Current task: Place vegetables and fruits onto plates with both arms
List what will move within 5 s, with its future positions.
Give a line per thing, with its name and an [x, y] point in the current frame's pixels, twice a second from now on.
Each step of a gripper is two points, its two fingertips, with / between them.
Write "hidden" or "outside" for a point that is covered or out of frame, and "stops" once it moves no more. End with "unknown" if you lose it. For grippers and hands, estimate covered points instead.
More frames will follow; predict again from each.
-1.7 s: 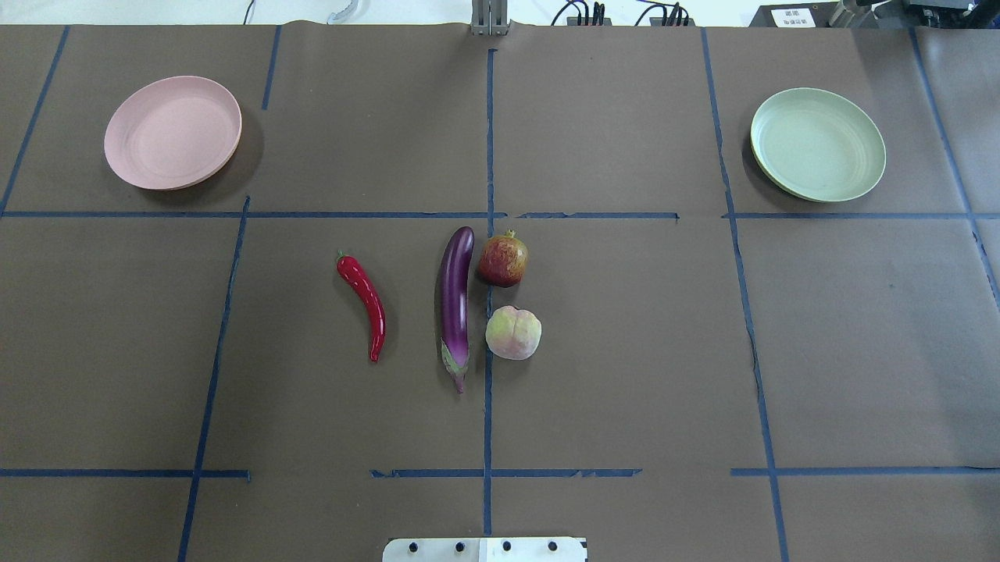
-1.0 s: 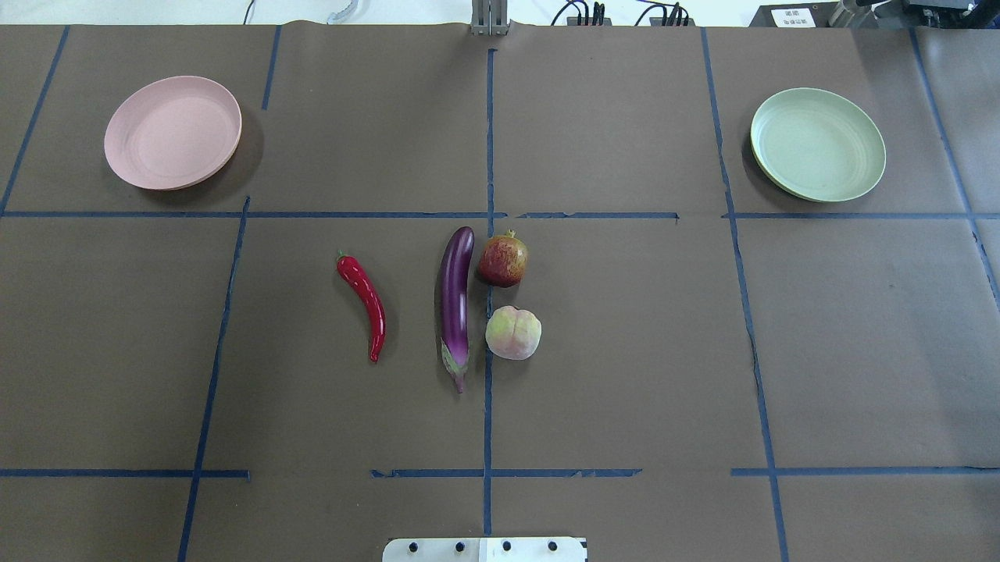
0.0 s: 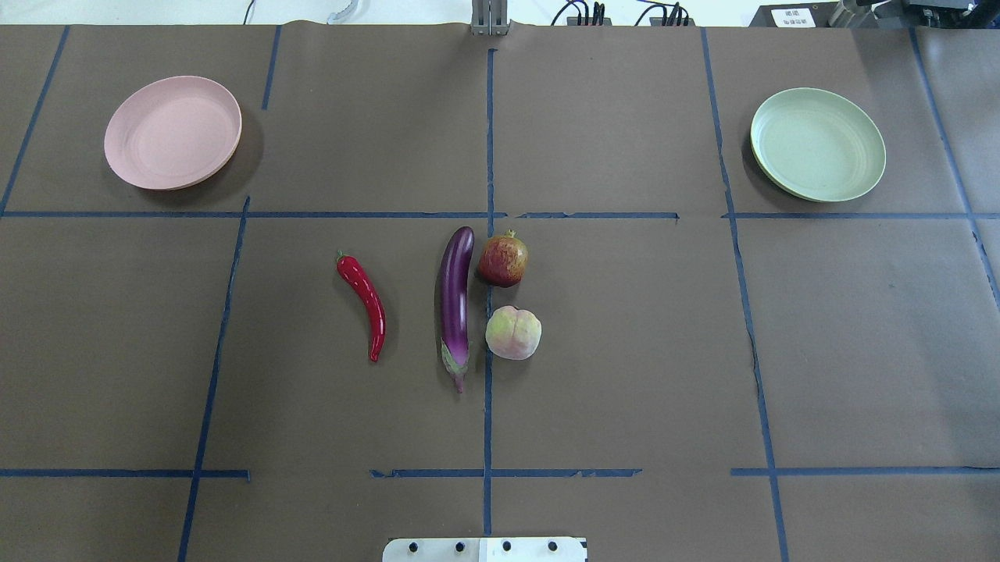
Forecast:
pale peach: [512, 333] [512, 333] [512, 333] [512, 333] [512, 333] [512, 333] [512, 333] [512, 333] [513, 332] [514, 329] [600, 242]
robot's left gripper: outside outside outside outside outside outside outside outside outside outside outside/[53, 267]
robot's right gripper: outside outside outside [971, 228]/outside [711, 206]/[778, 227] [561, 268]/[628, 283] [496, 287]/[559, 295] [486, 301]/[545, 307] [488, 319]/[546, 324] [493, 312]/[544, 318] [571, 228]/[626, 237]

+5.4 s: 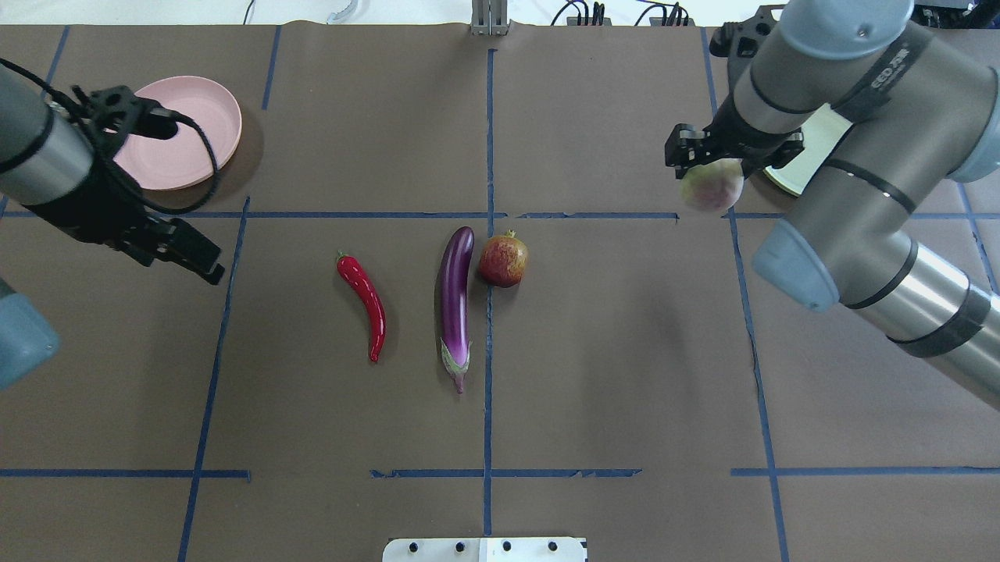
pale peach: [711, 184] [786, 150] [854, 123] [875, 128] [874, 135] [867, 147] [861, 155] hidden hidden [853, 151] [853, 151]
purple eggplant: [455, 306] [455, 306] [455, 306] [455, 306] [454, 305] [434, 273] [350, 197] [232, 119] [180, 111] [146, 112] [152, 112]
robot's left gripper: [155, 260]/[217, 276] [314, 275]/[375, 287] [390, 273]/[447, 278] [418, 281]/[472, 285] [428, 296]/[474, 300] [435, 279]/[457, 278] [336, 192]/[357, 188] [195, 114]/[217, 110] [136, 113]/[156, 109] [116, 105]/[169, 94] [117, 102]/[172, 88]
robot's right gripper: [678, 174]/[734, 175] [775, 128]/[828, 125] [828, 118]/[876, 113] [847, 127]/[895, 122] [847, 133]/[895, 128] [835, 136]/[889, 131] [800, 112]/[854, 108] [665, 144]/[719, 160] [565, 205]/[617, 236] [486, 233]/[538, 264] [473, 243]/[525, 269]

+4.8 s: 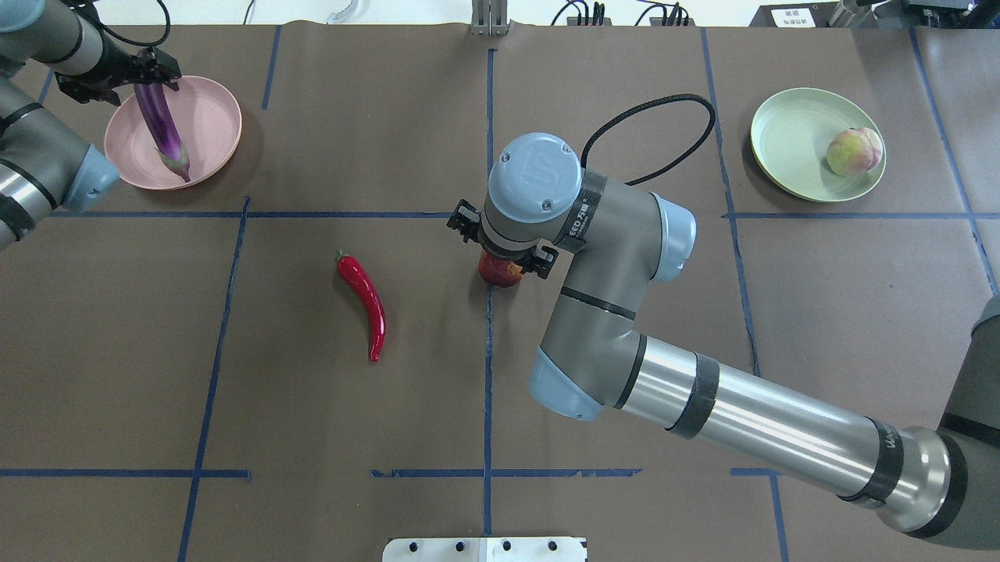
red pomegranate: [502, 259] [502, 260] [502, 262] [542, 202] [657, 144] [767, 117] [804, 126] [822, 140] stops
red chili pepper: [366, 303] [366, 303] [366, 303] [366, 303] [366, 303] [366, 303] [366, 303] [366, 303] [363, 296] [347, 251] [264, 160]
robot's left gripper: [117, 101]/[172, 88] [120, 104]/[174, 89] [166, 123]/[217, 103] [274, 181]/[320, 154] [329, 253]/[377, 221] [342, 296]/[392, 266] [344, 305]/[394, 276] [342, 310]/[387, 285] [351, 300]/[381, 284] [341, 247]/[355, 239] [251, 148]/[266, 141]
robot's right gripper: [471, 239]/[523, 267] [480, 251]/[532, 273] [484, 252]/[531, 271] [516, 200]/[557, 216] [629, 131]/[673, 141] [741, 120]/[785, 124] [794, 127]/[838, 130] [796, 130]/[852, 133] [788, 121]/[844, 125] [781, 123]/[836, 132] [802, 155]/[858, 165]

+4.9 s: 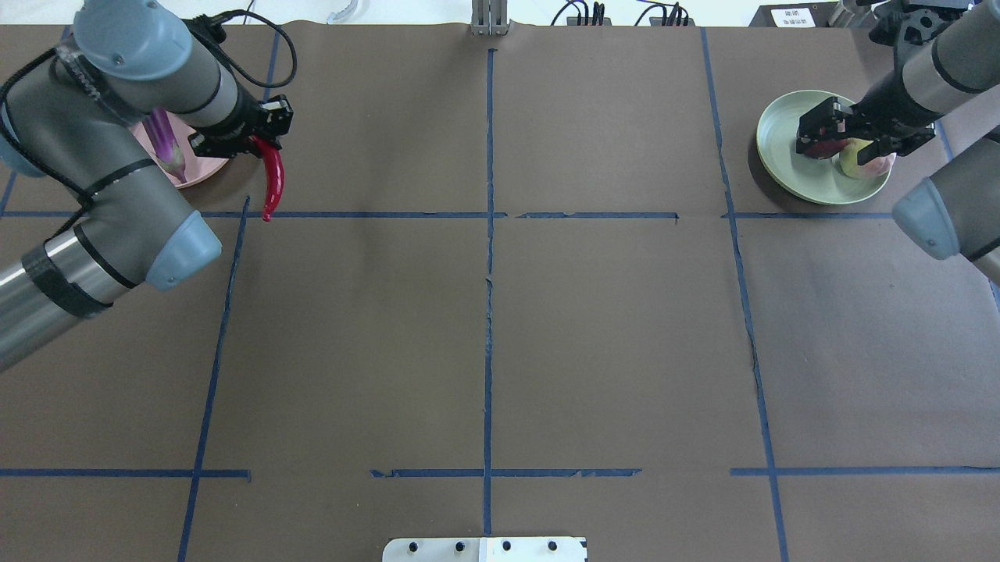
red chili pepper: [267, 162] [236, 136] [212, 117] stops
robot's left gripper: [262, 156]/[277, 149] [187, 106]/[202, 101] [176, 95]/[208, 86] [139, 108]/[194, 93] [66, 163]/[131, 153] outside outside outside outside outside outside
robot's right gripper: [797, 149]/[854, 159] [835, 193]/[893, 205] [840, 202]/[898, 217] [864, 212]/[922, 227] [983, 228]/outside outside outside outside outside outside outside

